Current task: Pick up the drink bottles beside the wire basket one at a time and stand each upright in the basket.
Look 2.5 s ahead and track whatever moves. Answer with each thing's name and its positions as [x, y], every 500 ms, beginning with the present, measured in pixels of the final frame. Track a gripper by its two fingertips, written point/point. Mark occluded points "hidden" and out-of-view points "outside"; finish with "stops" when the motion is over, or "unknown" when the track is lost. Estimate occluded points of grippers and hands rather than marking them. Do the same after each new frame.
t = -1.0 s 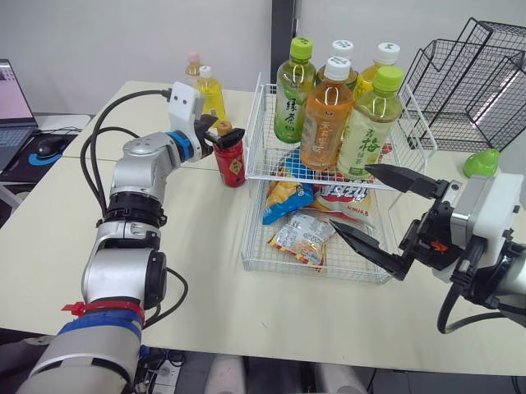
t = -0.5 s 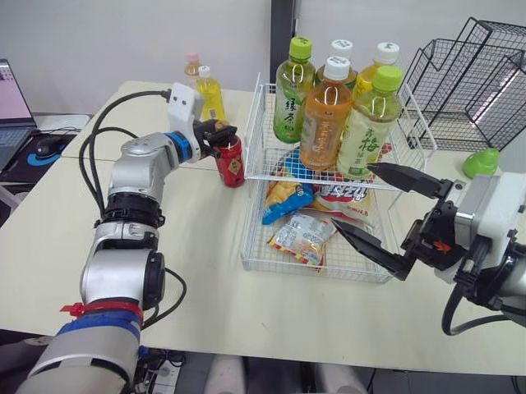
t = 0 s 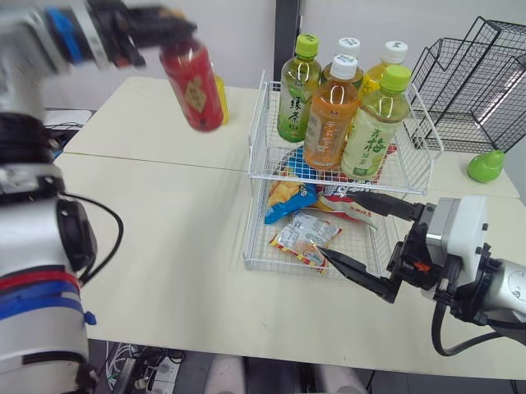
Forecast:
red-labeled drink bottle: [192, 76] [243, 39] [285, 100] [291, 109] stops
left gripper: [197, 27]/[182, 14] outside [310, 56]/[298, 35] [316, 75]/[303, 47] [298, 70]/[287, 34] [228, 65]/[204, 32]
right gripper: [346, 194]/[317, 247] [348, 185]/[316, 235] [375, 166]/[334, 213] [375, 167]/[336, 215] [377, 168]/[338, 214] [445, 156]/[428, 177]

